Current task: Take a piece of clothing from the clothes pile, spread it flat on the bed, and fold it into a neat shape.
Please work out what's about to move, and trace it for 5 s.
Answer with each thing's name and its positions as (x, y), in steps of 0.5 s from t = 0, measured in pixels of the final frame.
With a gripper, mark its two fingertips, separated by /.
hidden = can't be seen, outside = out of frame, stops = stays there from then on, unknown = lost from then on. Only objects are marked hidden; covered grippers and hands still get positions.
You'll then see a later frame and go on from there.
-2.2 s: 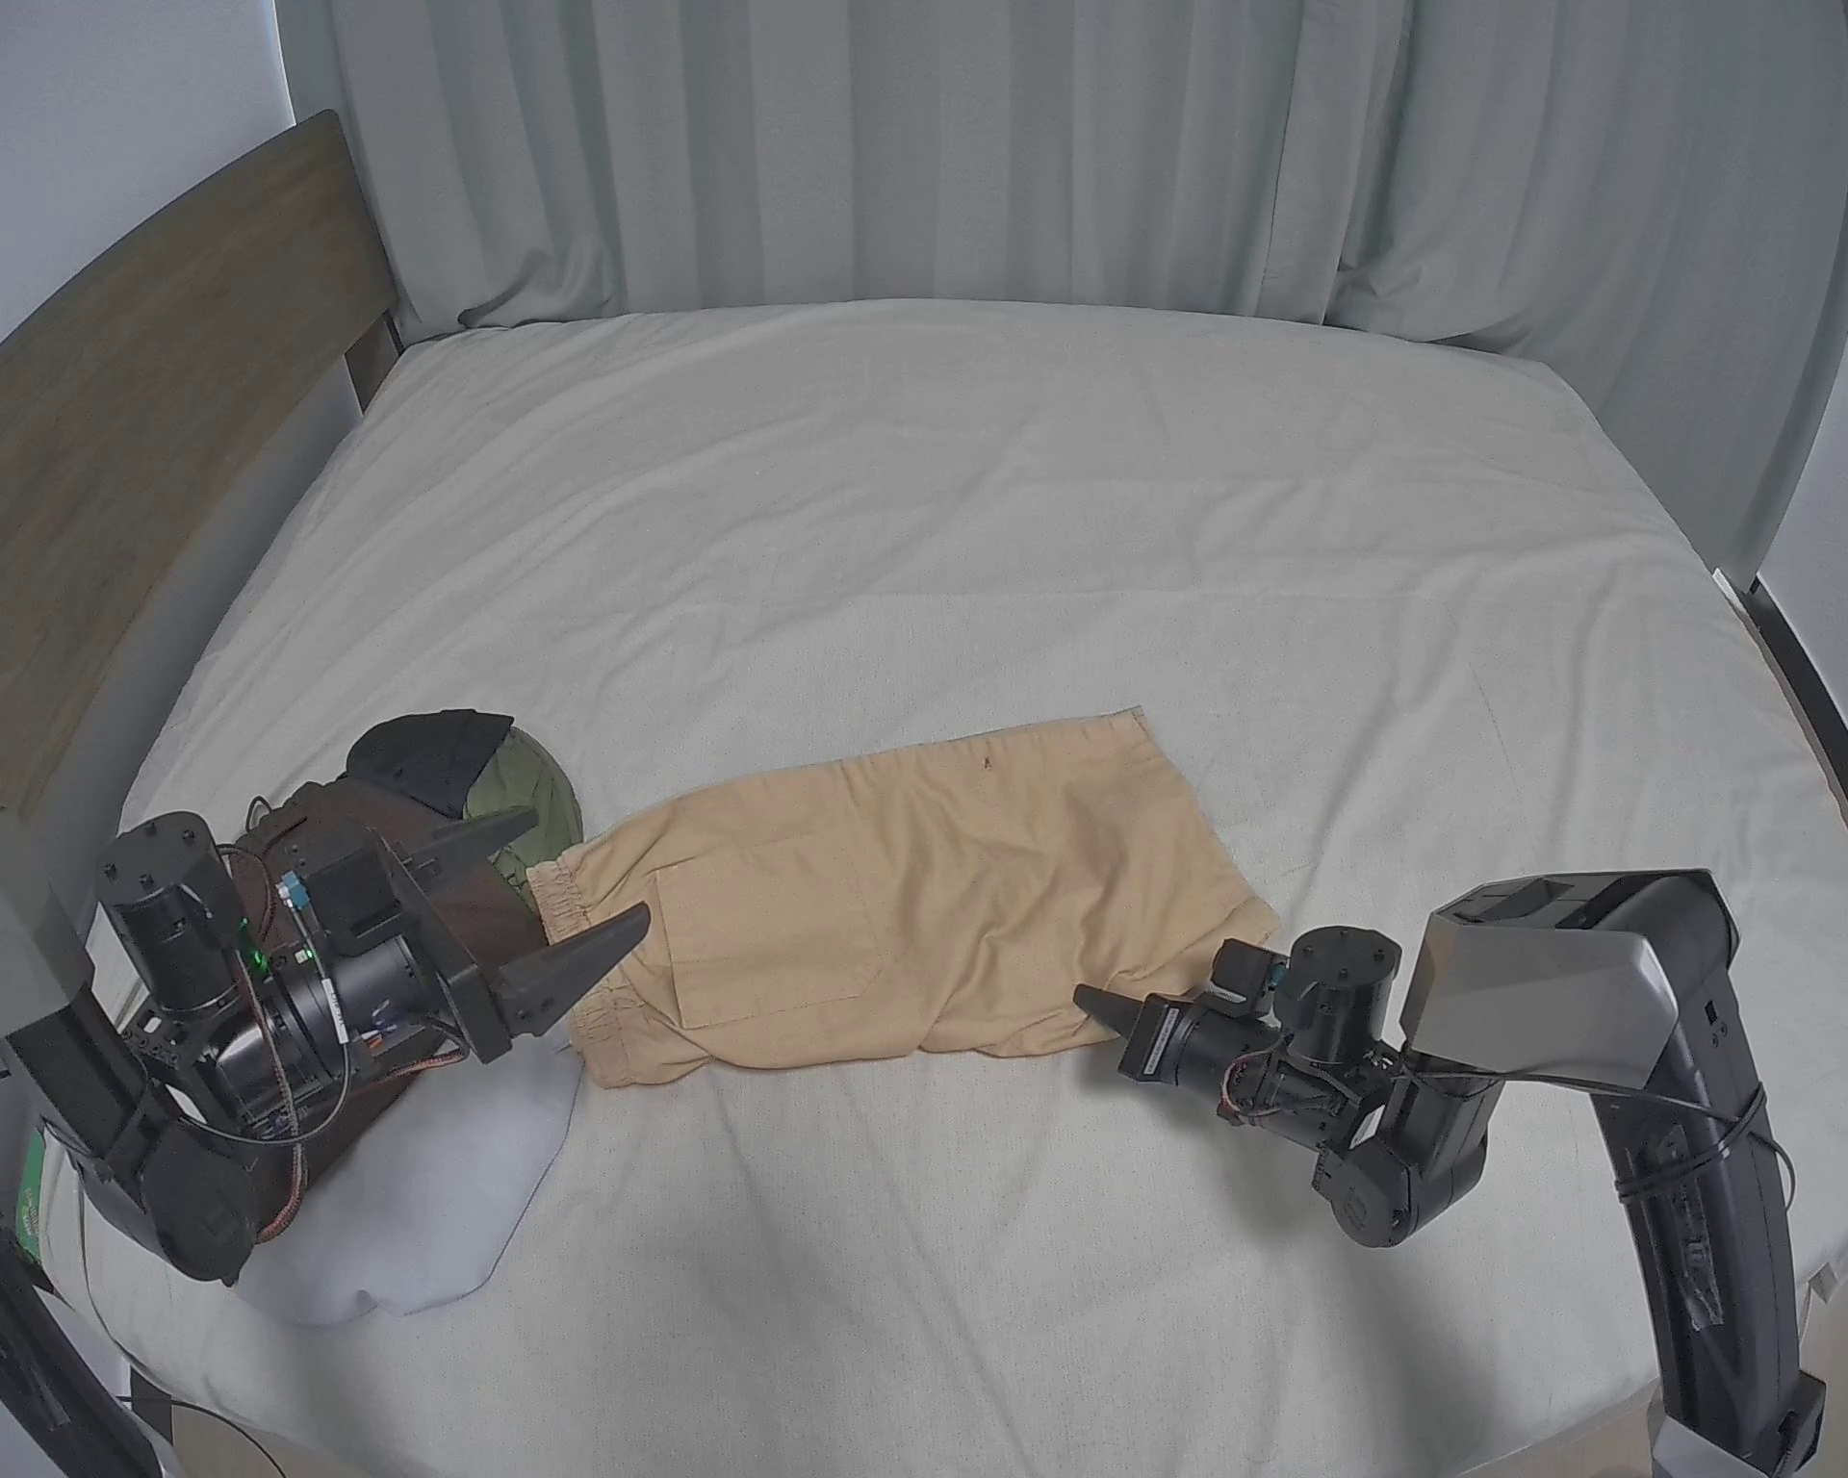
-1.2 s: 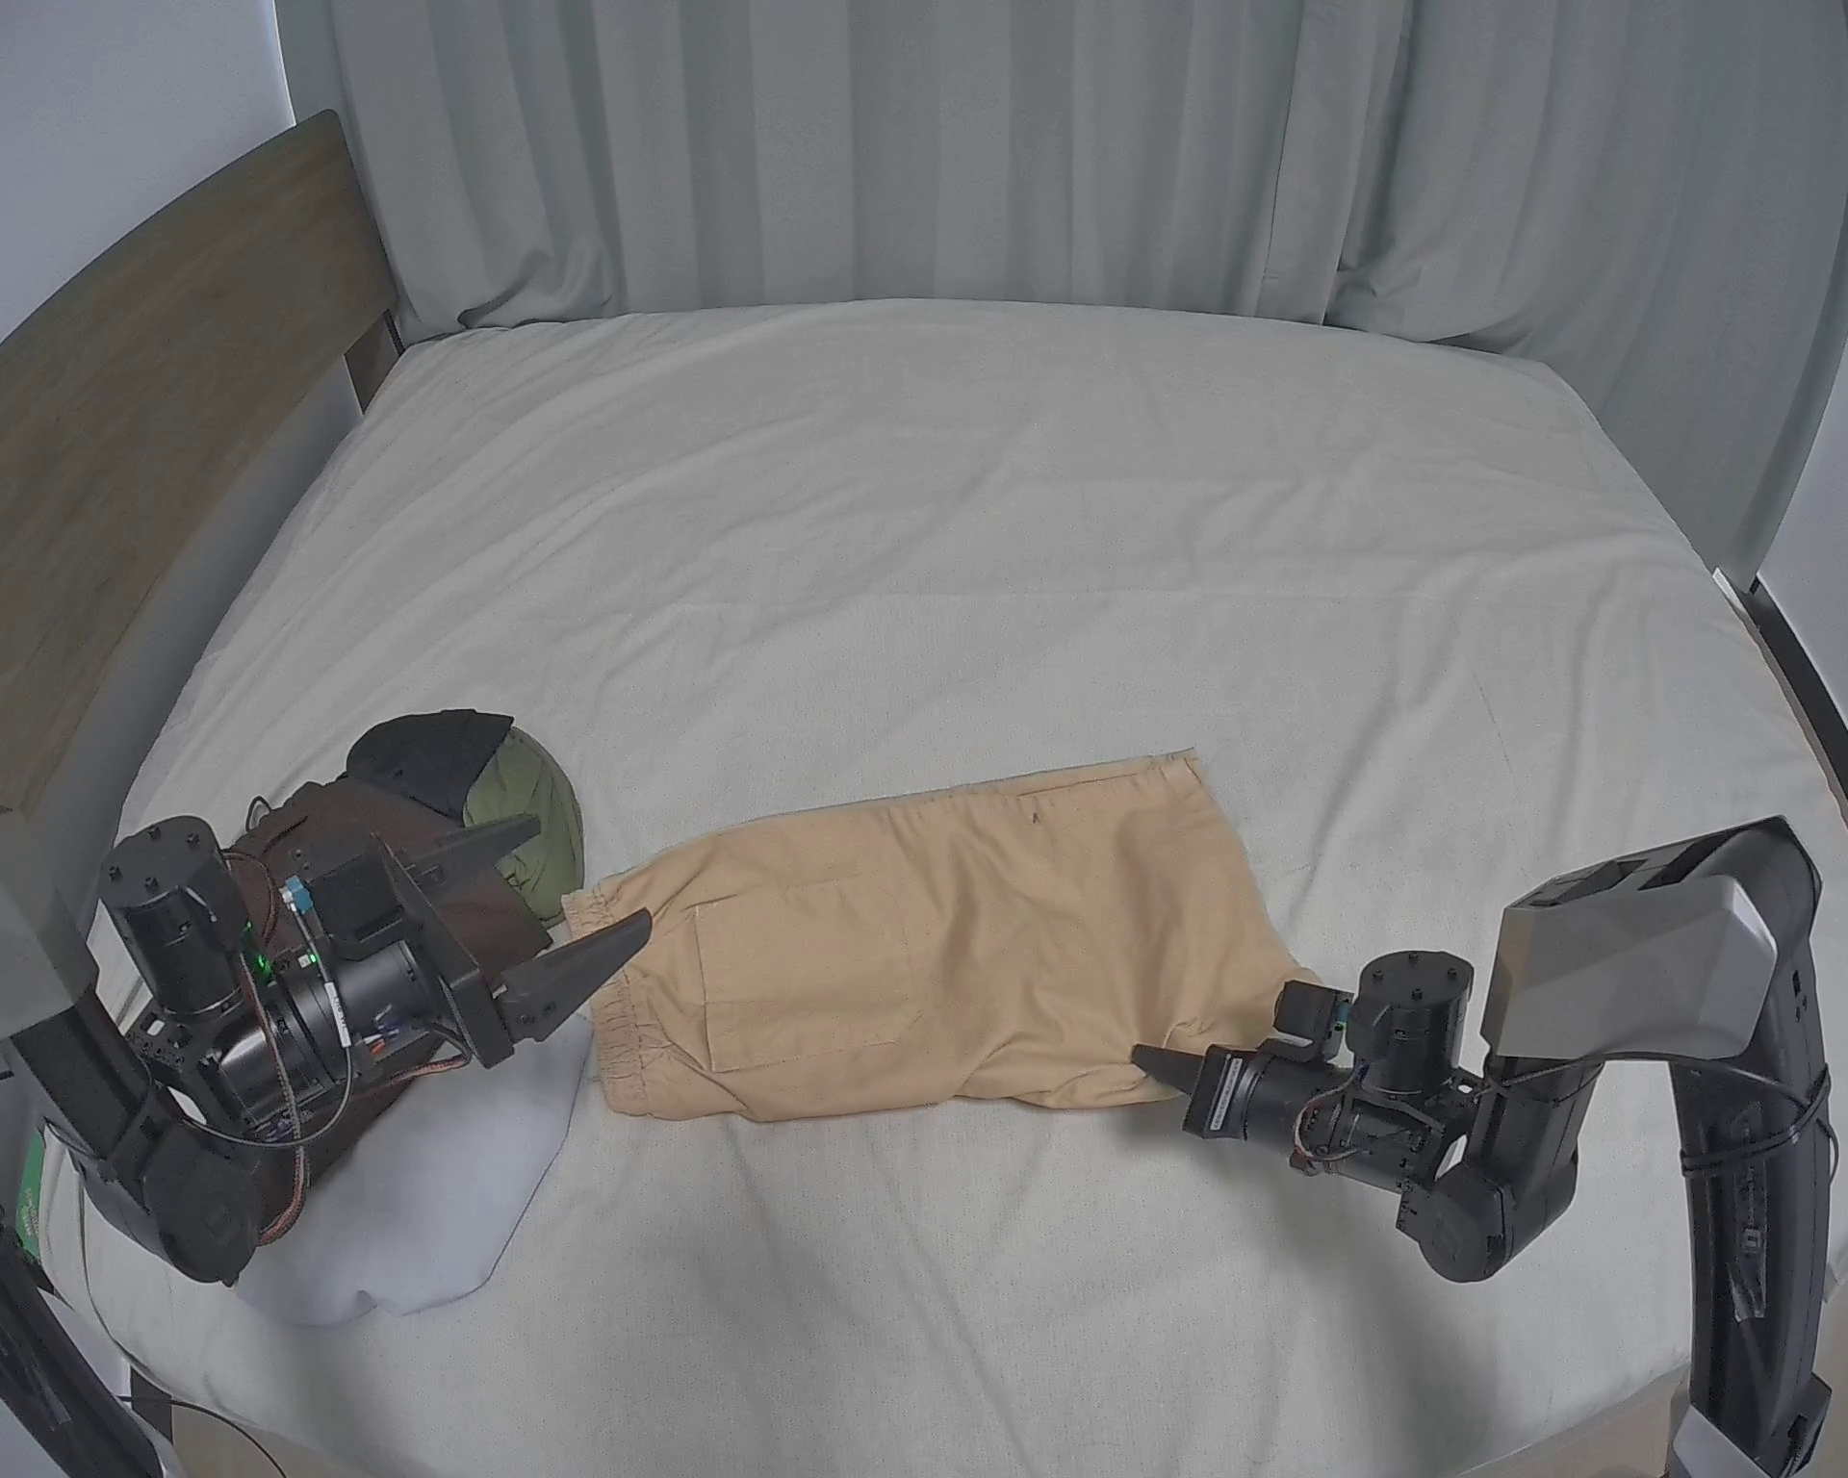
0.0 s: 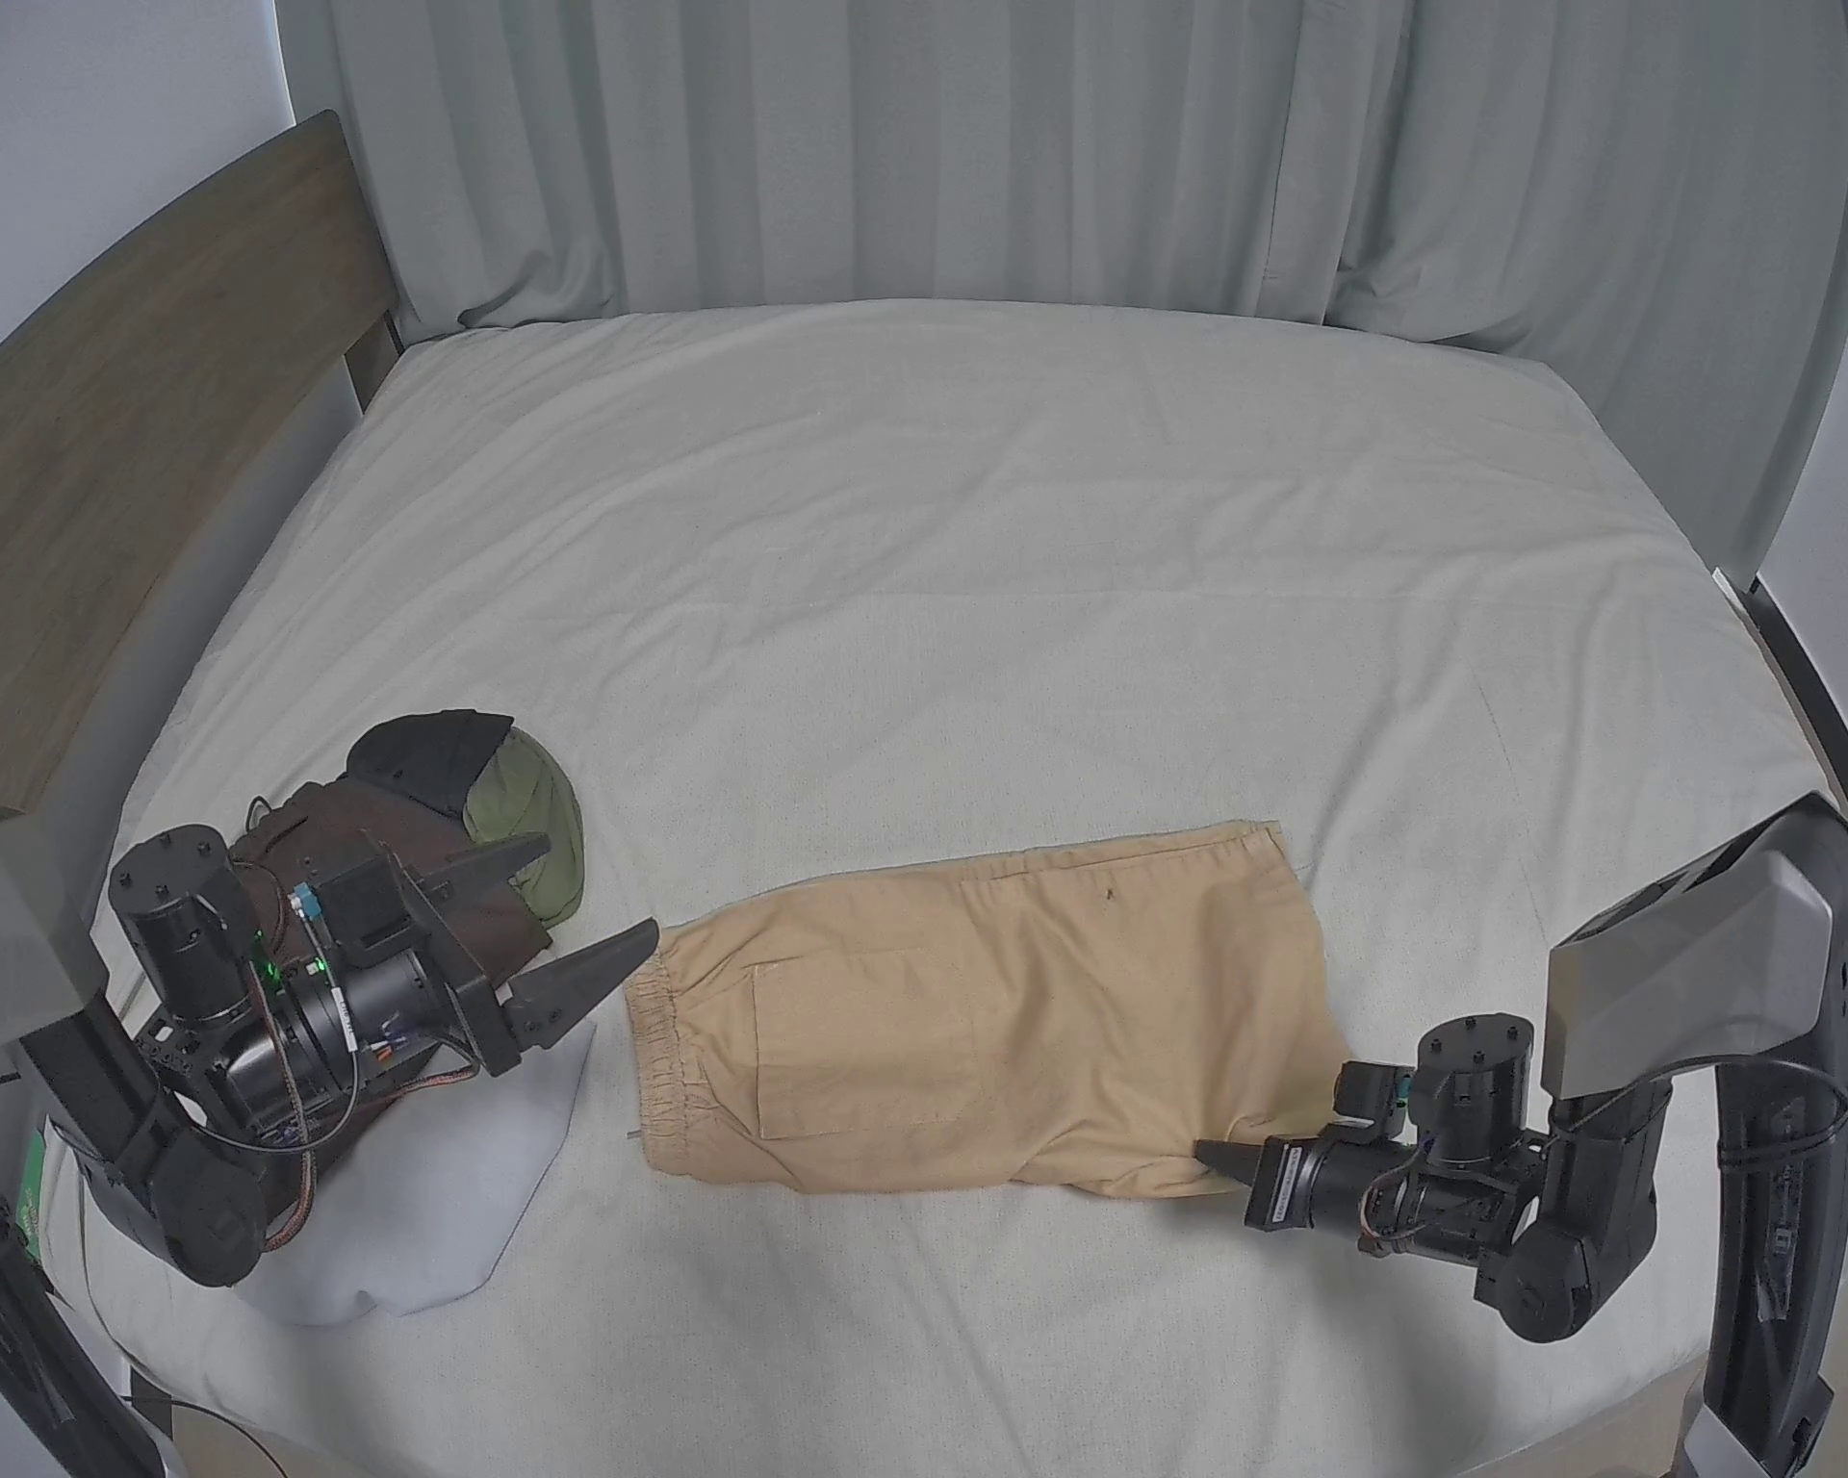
robot's left gripper: (548, 847)/(650, 934) (549, 848)/(649, 933) (549, 847)/(650, 933) (550, 850)/(651, 937) (555, 863)/(653, 946) (561, 882)/(656, 954) (592, 955)/(678, 992) (607, 1027)/(691, 1051) (616, 1072)/(697, 1087) (634, 1093)/(711, 1090) (677, 1087)/(752, 1055)
robot's right gripper: (1202, 1144)/(1208, 1143) (1199, 1157)/(1219, 1156) (1148, 1280)/(1245, 1246) (1083, 1337)/(1174, 1252) (1088, 1242)/(1167, 1132) (1149, 1109)/(1220, 1009) (1161, 1076)/(1231, 984) (1155, 1079)/(1228, 991) stops

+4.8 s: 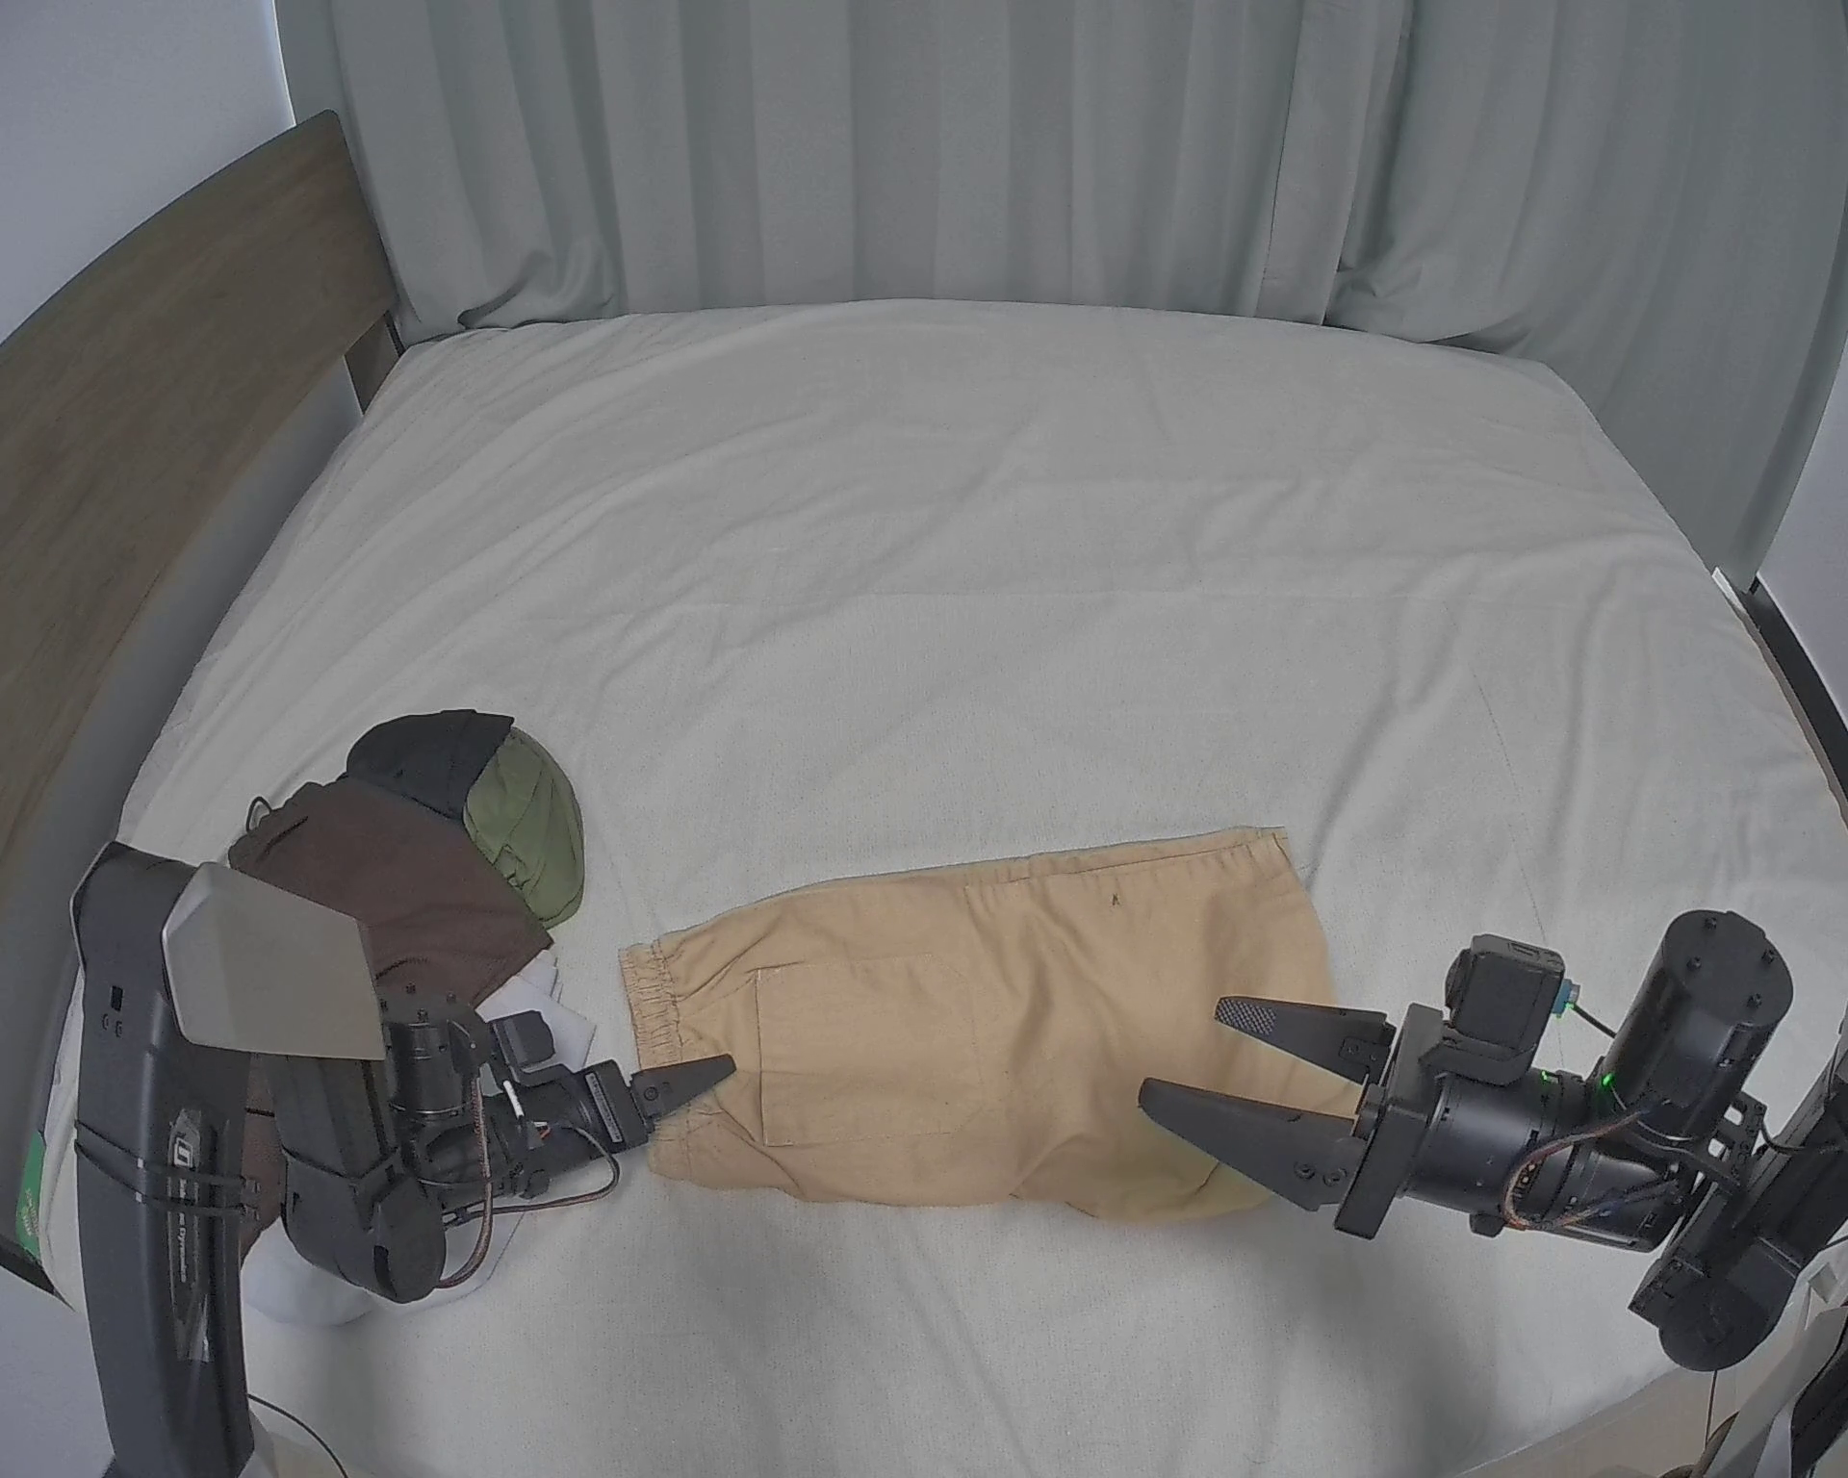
tan shorts: (1005, 1028) (1005, 1028) (1003, 1030) (980, 1042) (943, 1061) (918, 1076) (904, 1088) (916, 1084) (936, 1080) (981, 1078) (1019, 1071)
robot's left gripper: (659, 1094)/(733, 1069) (692, 1086)/(766, 1055) (718, 1078)/(728, 1074) (699, 1089)/(707, 1085) (652, 1089)/(658, 1085) (603, 1102)/(607, 1099) (607, 1104)/(612, 1102) (639, 1087)/(643, 1085) (676, 1079)/(682, 1079) (759, 1058)/(767, 1058) (844, 1028)/(853, 1026)
robot's right gripper: (1149, 1086)/(1223, 1002) (1149, 1084)/(1224, 1002) (1153, 1083)/(1228, 1003) (1158, 1080)/(1233, 1001) (1162, 1076)/(1236, 998) (1166, 1071)/(1240, 995) (1168, 1068)/(1242, 993) (1169, 1067)/(1243, 991) (1175, 1054)/(1249, 980) (1196, 1024)/(1266, 950) (1233, 928)/(1300, 871)

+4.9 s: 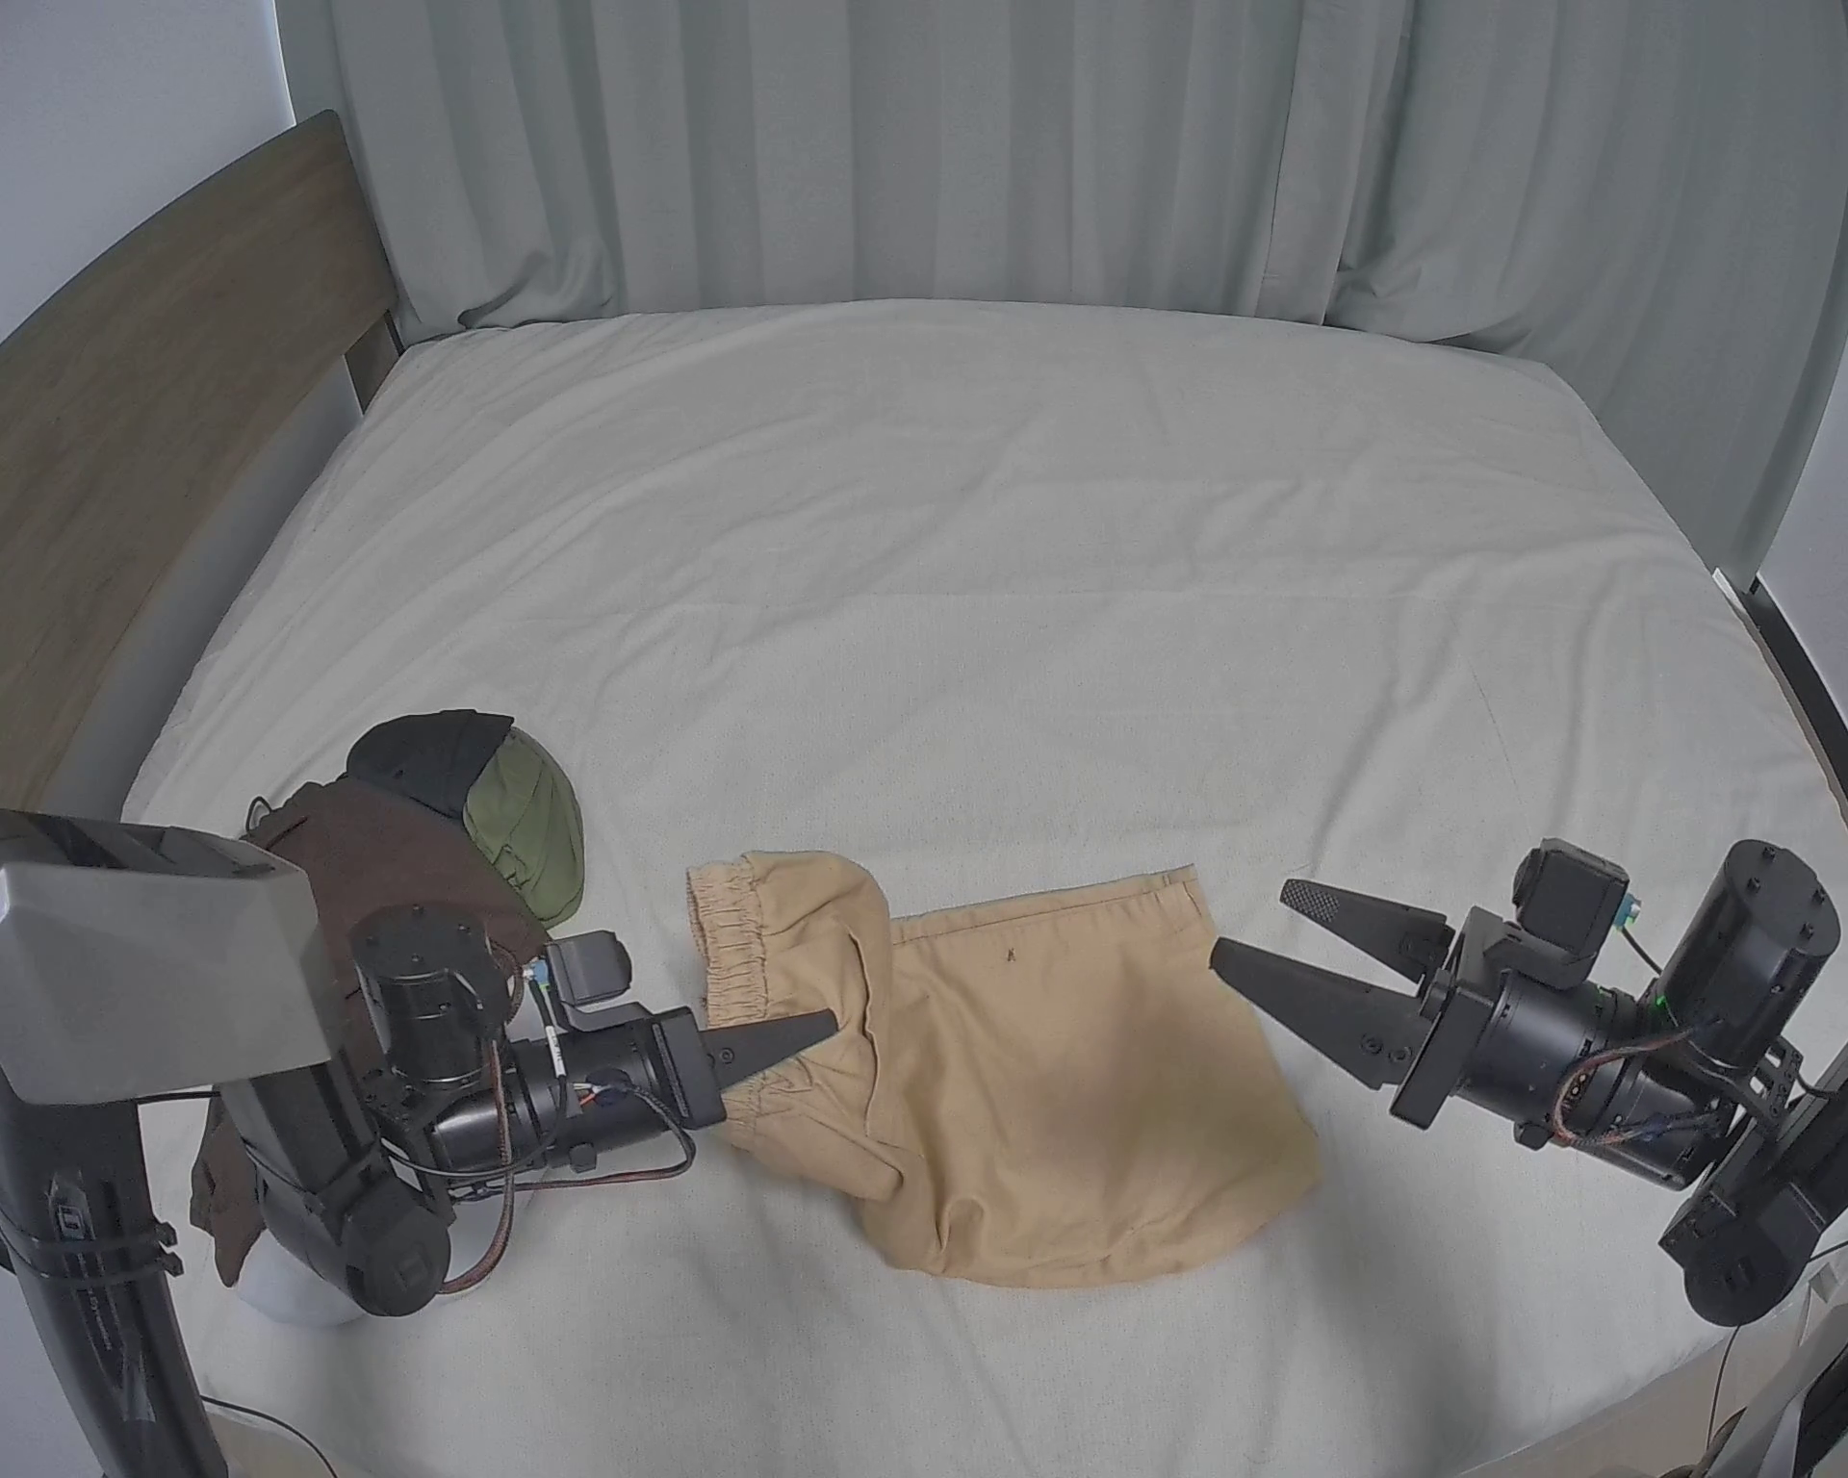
tan shorts: (1011, 1071) (1051, 1072) (1075, 1077) (1077, 1080) stops
robot's left gripper: (823, 1027)/(832, 1025) (922, 1018)/(931, 1015) (1011, 1039)/(1020, 1035) (1055, 1046)/(1064, 1043) (1059, 1058)/(1085, 1051) (1075, 1063)/(1157, 1046) (1098, 1048)/(1184, 1030) (1078, 1061)/(1178, 1074) (1075, 1013)/(1184, 1046) (991, 964)/(1096, 991) (770, 908)/(868, 949)
robot's right gripper: (1222, 946)/(1291, 885) (1265, 875)/(1327, 831) (1274, 865)/(1335, 824) (1281, 862)/(1340, 822) (1283, 862)/(1342, 822) (1283, 868)/(1343, 829) (1282, 871)/(1342, 832) (1287, 868)/(1348, 833) (1282, 875)/(1344, 842) (1233, 966)/(1303, 941) (1184, 1058)/(1263, 1036)

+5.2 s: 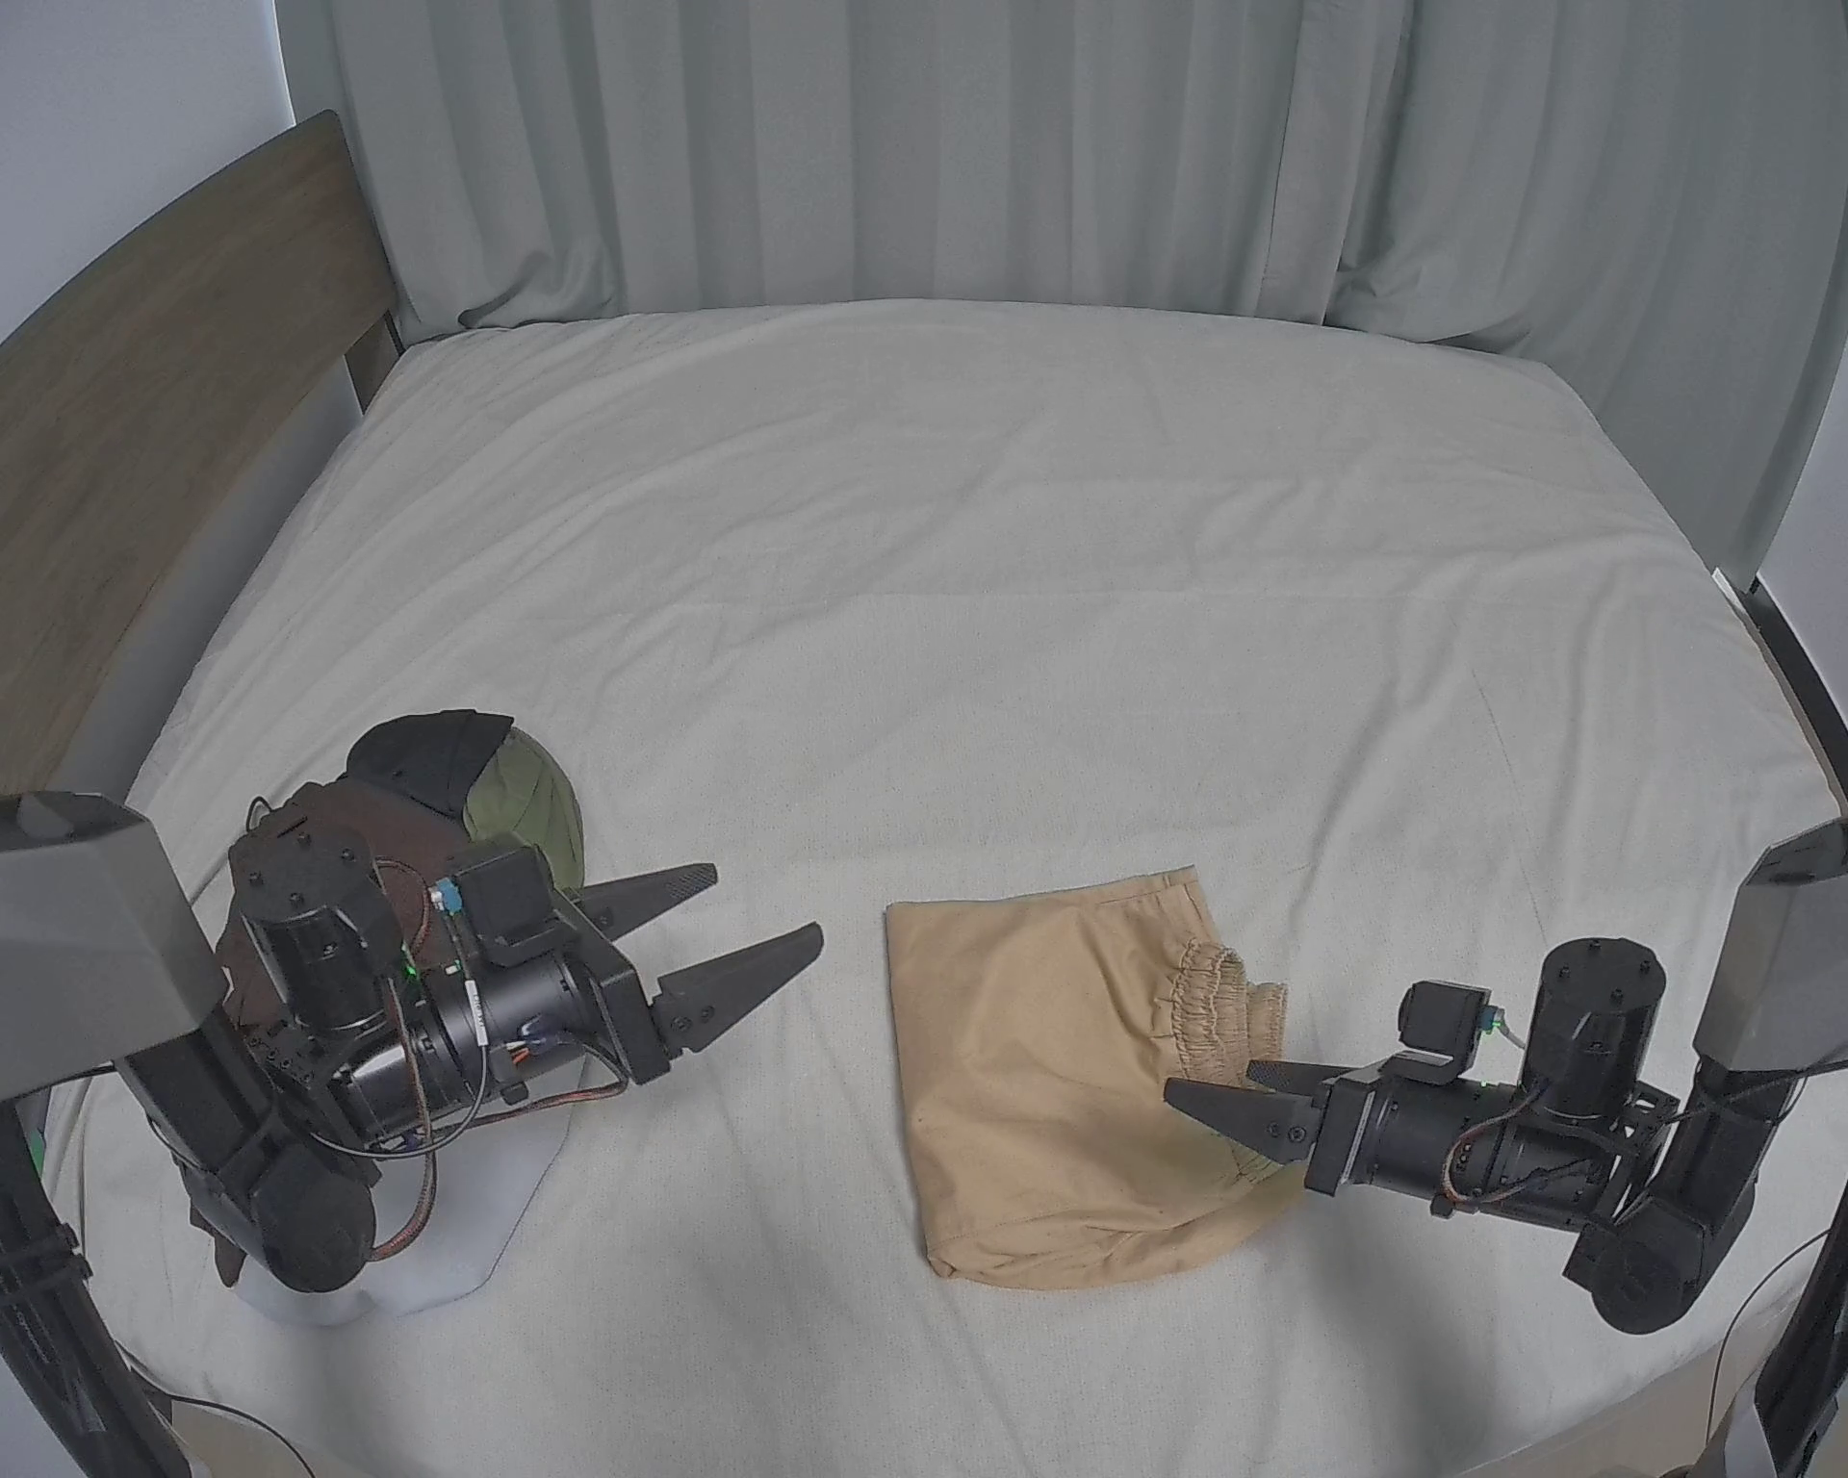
robot's left gripper: (713, 878)/(814, 940) (673, 869)/(775, 941) (677, 880)/(778, 951) (678, 883)/(780, 954) (681, 886)/(783, 957) (681, 884)/(783, 955) (683, 884)/(785, 956) (682, 881)/(785, 961) (680, 877)/(784, 965) (689, 905)/(792, 1018) (694, 912)/(796, 1029)
robot's right gripper: (1171, 1081)/(1252, 1062) (1129, 1112)/(1219, 1108) (1149, 1170)/(1242, 1163) (1149, 1176)/(1242, 1167) (1129, 1030)/(1215, 1035) (1133, 980)/(1221, 1000) (1137, 998)/(1225, 1017) (1144, 1000)/(1231, 1021) (1151, 1004)/(1238, 1024) (1193, 1095)/(1286, 1070) (1228, 1169)/(1320, 1143)

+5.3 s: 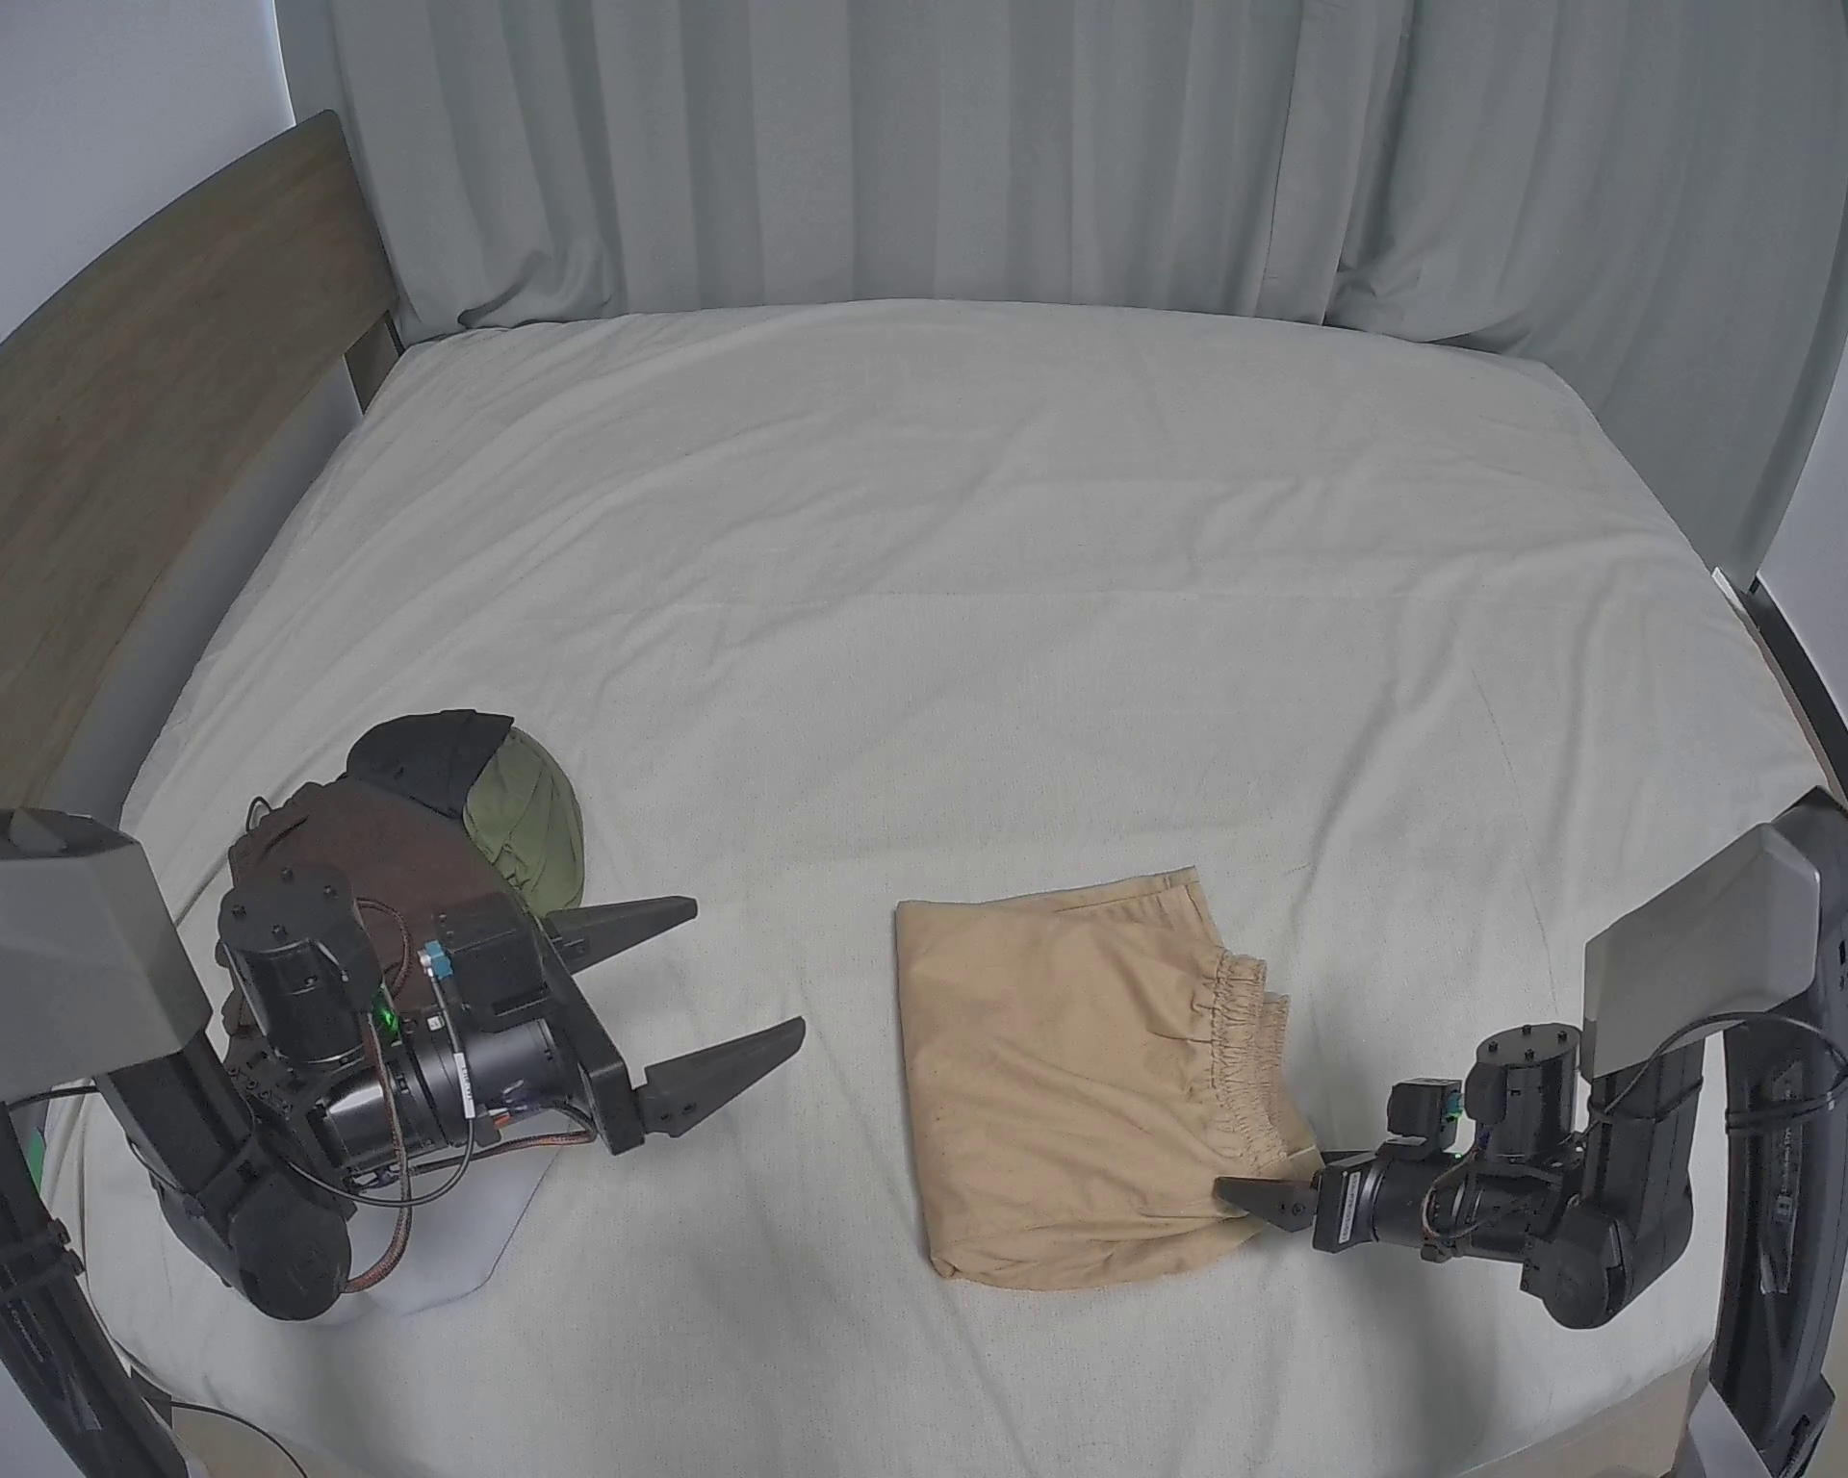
tan shorts: (1094, 1082) (1094, 1082) (1094, 1080) (1092, 1075) (1089, 1067) (1089, 1065) (1079, 1061) (1068, 1043) (1055, 992) (1042, 933) (1023, 846)
robot's left gripper: (694, 913)/(796, 1030) (695, 917)/(797, 1034) (696, 919)/(797, 1037) (695, 923)/(797, 1041) (695, 922)/(797, 1040) (694, 926)/(796, 1044) (693, 926)/(795, 1044) (675, 913)/(778, 1030) (662, 900)/(765, 1018) stops
robot's right gripper: (1223, 1179)/(1314, 1156) (1181, 1168)/(1269, 1159) (1197, 1165)/(1243, 1160) (1214, 1154)/(1227, 1153) (1199, 1105)/(1212, 1103) (1182, 1073)/(1196, 1069) (1172, 1055)/(1185, 1051) (1149, 1027)/(1160, 1022) (1140, 957)/(1151, 951) (1128, 893)/(1138, 888) (1110, 766)/(1120, 766)

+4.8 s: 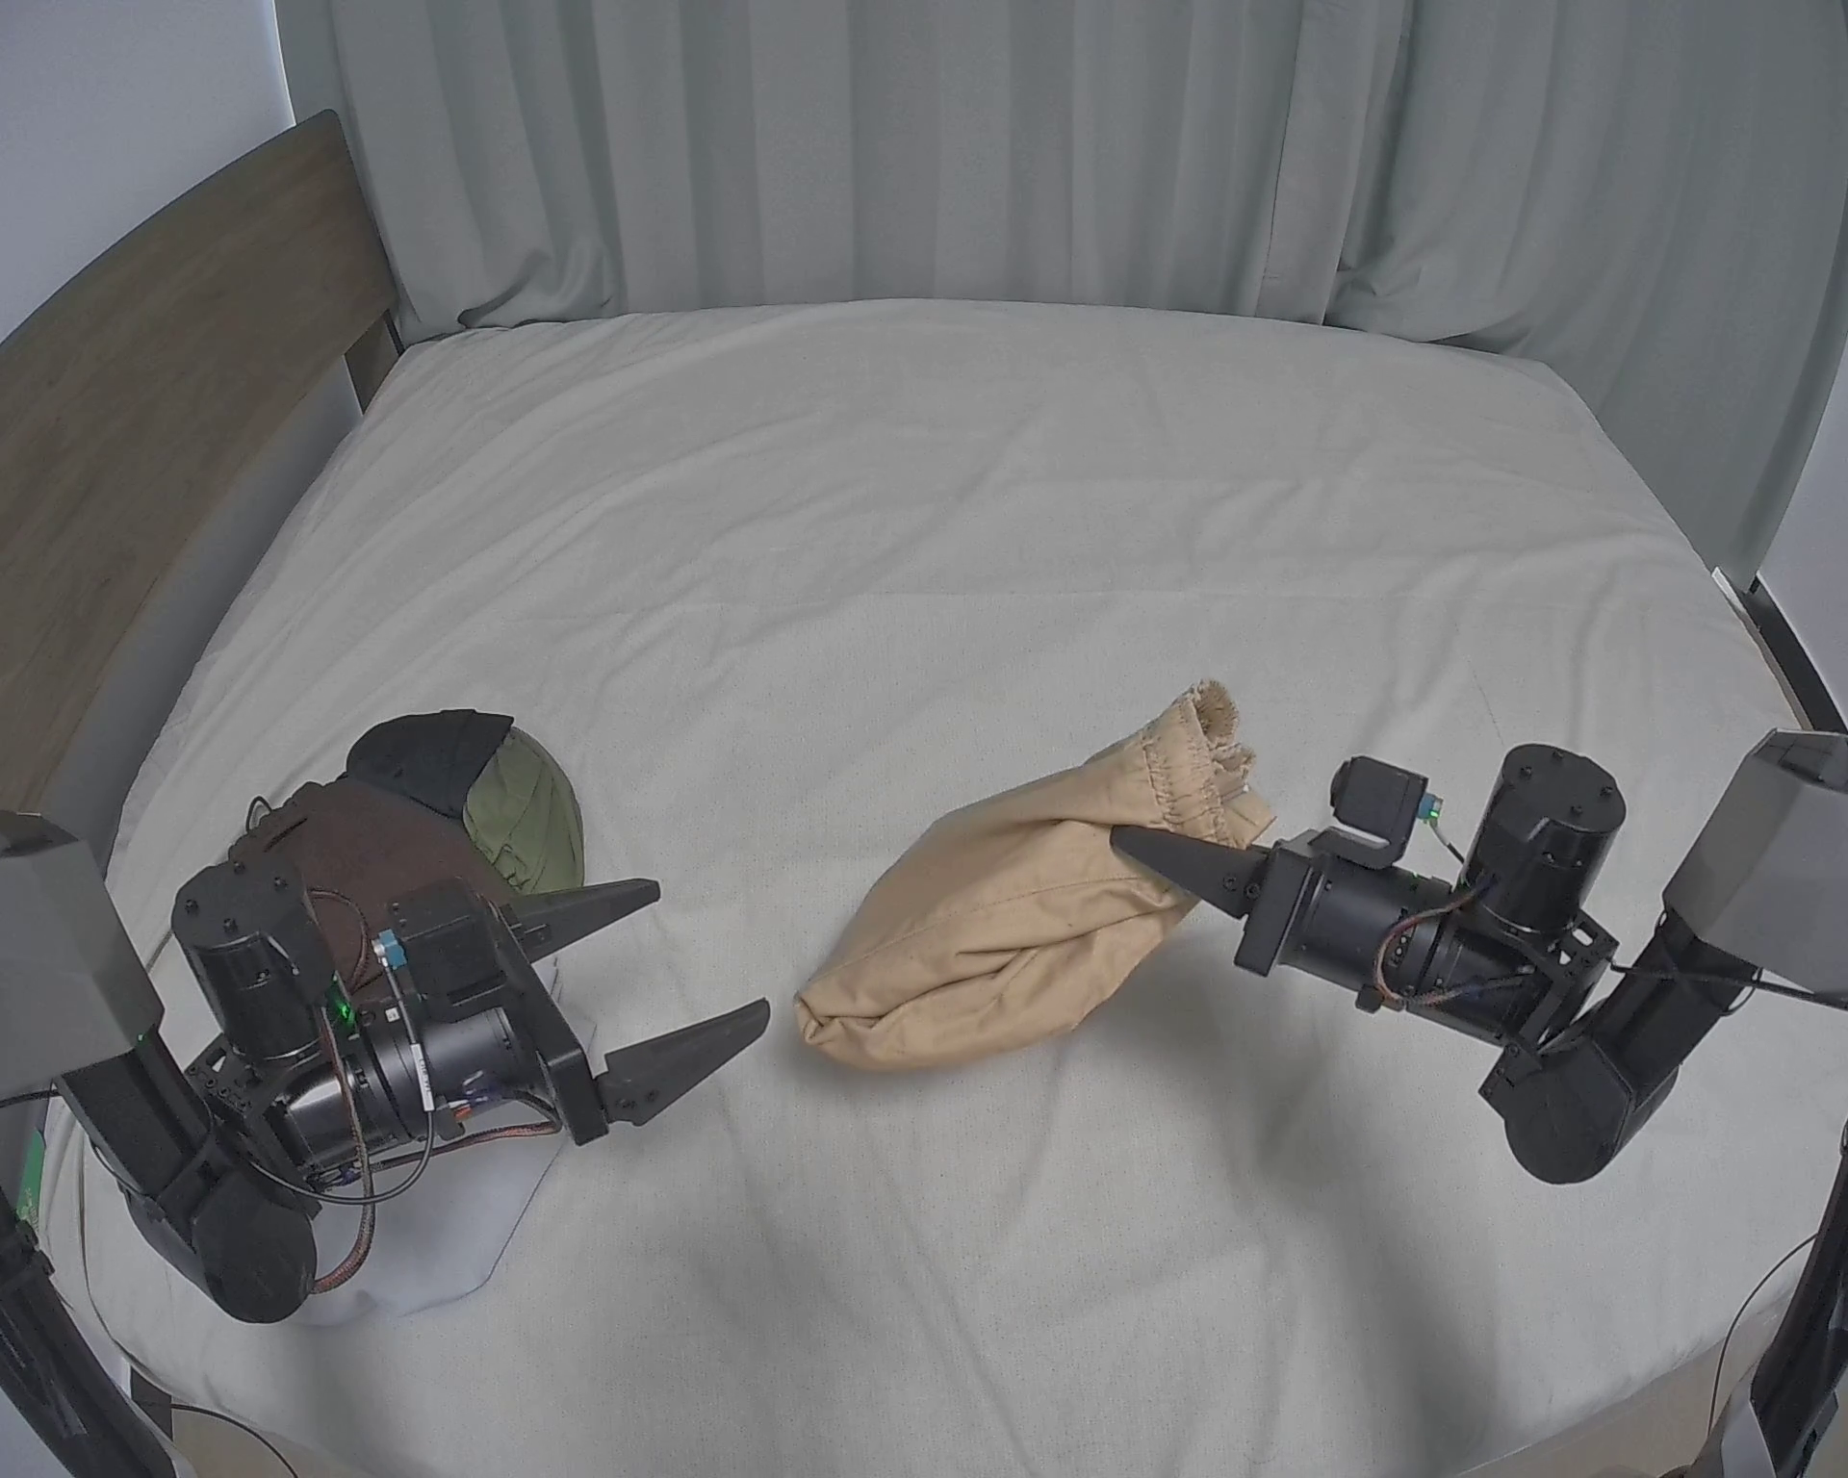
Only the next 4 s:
tan shorts: (1034, 898) (1008, 768) (990, 696) (990, 673) (997, 783) (1003, 833) (1009, 843) (1016, 857) (1016, 857)
robot's left gripper: (657, 896)/(761, 1013) (652, 897)/(756, 1013) (647, 902)/(751, 1018) (645, 902)/(748, 1019) (646, 906)/(748, 1025) (642, 897)/(745, 1017) (639, 889)/(742, 1010) (627, 872)/(731, 992) (618, 862)/(723, 981)
robot's right gripper: (1120, 825)/(1130, 823) (1086, 689)/(1095, 690) (1060, 619)/(1070, 623) (1052, 601)/(1061, 605) (1077, 738)/(1086, 741) (1084, 843)/(1095, 843) (1066, 878)/(1130, 878) (1157, 869)/(1227, 871) (1104, 816)/(1178, 814)

